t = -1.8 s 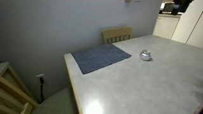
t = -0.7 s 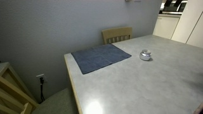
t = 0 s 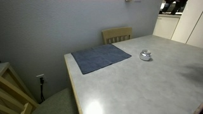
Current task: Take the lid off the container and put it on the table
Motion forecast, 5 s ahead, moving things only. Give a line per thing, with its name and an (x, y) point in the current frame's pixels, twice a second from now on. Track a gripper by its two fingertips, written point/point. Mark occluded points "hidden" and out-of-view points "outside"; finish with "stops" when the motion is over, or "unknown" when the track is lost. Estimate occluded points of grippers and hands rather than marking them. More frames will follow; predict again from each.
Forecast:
gripper: (172, 14)/(164, 12) (170, 15)/(161, 12) (160, 26)/(151, 24) (158, 34)/(148, 34) (157, 35)/(147, 35) (159, 41)/(150, 41) (160, 50)/(150, 50) (155, 52)/(145, 53) (151, 53)/(142, 54) stops

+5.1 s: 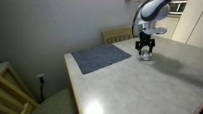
round silver lid: (146, 52) (146, 52) (146, 52) (146, 52) (146, 52) (146, 52) (146, 52) (146, 52) (146, 51) (147, 47) (153, 40)
gripper: (150, 53)/(141, 55) (150, 52)/(141, 54) (150, 51)/(141, 53) (150, 49)/(141, 51) (151, 51)/(142, 53) (151, 51)/(142, 53) (150, 52)/(143, 53) (150, 52)/(143, 54) (149, 51)/(142, 52) (150, 48)/(143, 49) (155, 40)/(148, 40)

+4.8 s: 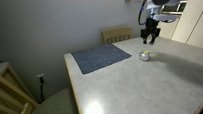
round silver lid: (149, 43) (158, 37) (163, 39) (163, 42) (161, 45) (158, 46) (154, 48) (152, 49) stops
gripper: (152, 43)/(145, 44) (161, 37)/(154, 37) (168, 39)/(161, 39) (167, 45)/(160, 45) (165, 46)/(158, 47) (161, 45)/(154, 45) (158, 48)/(151, 48) (156, 49)/(149, 49) (156, 49)/(148, 48) (154, 47)/(145, 47) (151, 44)/(141, 44)

